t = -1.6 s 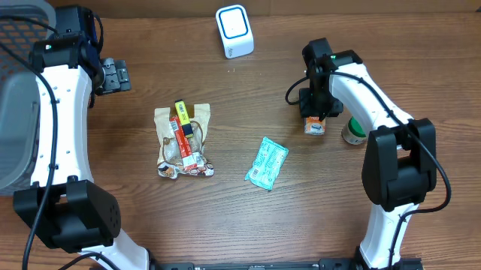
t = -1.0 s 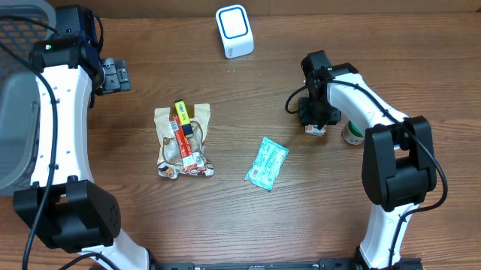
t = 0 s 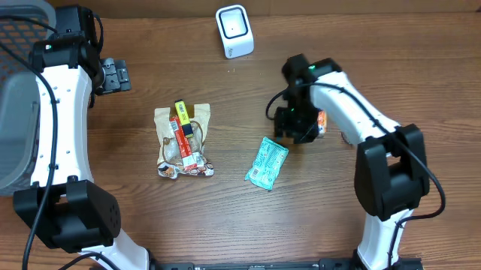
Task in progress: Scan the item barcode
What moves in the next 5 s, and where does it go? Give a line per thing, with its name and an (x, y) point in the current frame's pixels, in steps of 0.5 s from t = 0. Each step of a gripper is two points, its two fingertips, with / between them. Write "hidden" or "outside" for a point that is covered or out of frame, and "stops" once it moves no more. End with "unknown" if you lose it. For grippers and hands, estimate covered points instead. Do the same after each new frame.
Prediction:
teal wipes packet: (267, 163) (260, 157) (253, 150) stops
robot's right gripper: (276, 142)/(293, 144) (266, 162)/(285, 164) (253, 149)/(268, 153) (256, 136)/(272, 141) (249, 158)/(262, 161) (251, 163)/(258, 165) (250, 141)/(258, 144) (259, 147)/(262, 148) (257, 142)/(262, 144) (258, 157)/(262, 158) (261, 154)/(267, 156)

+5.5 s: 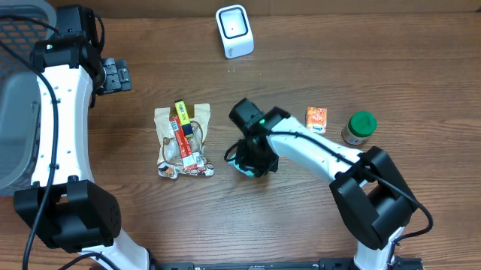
robot's left gripper: (79, 93)/(121, 85) (79, 93)/(121, 85) (79, 93)/(121, 85) (85, 79)/(124, 67) (160, 95)/(160, 95) (230, 141)/(230, 141) (234, 154)/(234, 154) (233, 154)/(233, 154) (235, 158)/(235, 158) stops
robot's right gripper: (246, 170)/(252, 171) (259, 144)/(269, 146) (278, 131)/(290, 135) (278, 133)/(291, 135) (277, 131)/(291, 133) (274, 129)/(293, 133) (274, 133)/(294, 137) (266, 137)/(284, 140) (264, 137)/(282, 140) (258, 140)/(275, 144) (256, 143)/(266, 146)

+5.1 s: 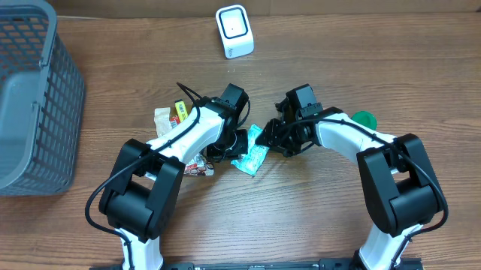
teal wipes packet: (252, 150) (250, 150) (250, 151) (250, 151) (250, 151) (250, 151) (250, 151) (252, 143) (261, 117) (283, 65) (296, 44)
robot's left gripper: (236, 158)/(236, 158) (234, 157)/(234, 157) (224, 142)/(224, 142) (176, 94)/(178, 94) (121, 97)/(133, 94) (96, 102)/(132, 91) (99, 97)/(137, 91) stops
robot's right gripper: (257, 144)/(265, 147) (260, 146)/(261, 146) (259, 146)/(261, 147) (259, 147)/(261, 147) (259, 147)/(261, 147) (259, 147)/(262, 148) (259, 147)/(261, 147) (260, 147)/(261, 148) (271, 112)/(273, 111) (296, 58)/(298, 58) (299, 37)/(300, 36)

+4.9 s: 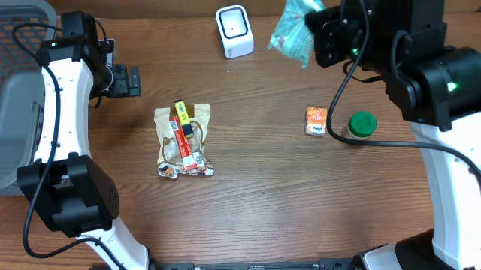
teal wipes packet: (296, 29) (293, 103) (274, 130) (266, 178) (265, 189) (274, 145) (279, 87) hidden hidden hidden hidden
robot's right gripper: (308, 22)/(310, 22) (305, 96)/(306, 95) (285, 122)/(286, 122) (275, 167)/(276, 167) (275, 179)/(276, 179) (287, 129)/(289, 128) (294, 89)/(296, 89) (285, 8)/(287, 8) outside (242, 2)/(243, 1) (242, 6)/(243, 5)

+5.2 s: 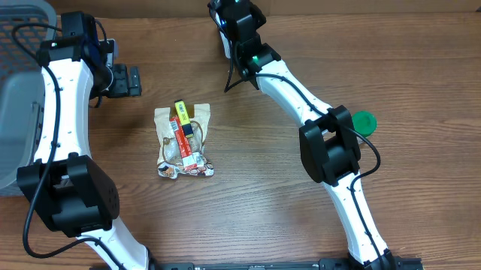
teal wipes packet: hidden hidden hidden (231, 18) (228, 25) (227, 25) hidden (288, 119) (292, 137) (294, 138) (300, 139)
robot's right gripper: (243, 4)/(244, 4) (251, 3)/(252, 3) (239, 9)/(240, 8) (234, 21)/(235, 20) (221, 27)/(222, 26) (226, 22)/(227, 22) (267, 50)/(269, 50) (288, 120)/(290, 119) (289, 114)/(306, 108) (266, 110)/(282, 108) (261, 137)/(278, 135)

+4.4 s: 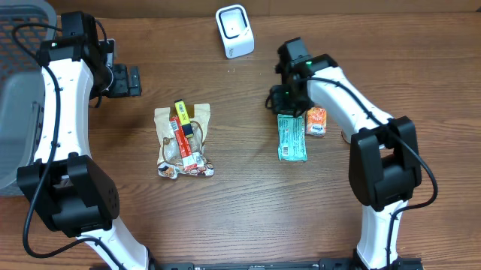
teal wipes packet: (292, 137) (299, 139) (306, 141) (313, 143) stops
small orange pack: (316, 121) hidden hidden hidden hidden hidden (326, 118) stops
robot's right gripper: (272, 109)/(289, 106) (258, 131)/(275, 129) (275, 138)/(292, 137) (279, 145)/(295, 145) (283, 153)/(299, 152) (249, 126)/(262, 125) (190, 120)/(205, 116) (186, 128)/(201, 124) (184, 129)/(197, 126) (184, 129)/(195, 127) (186, 134)/(196, 131)

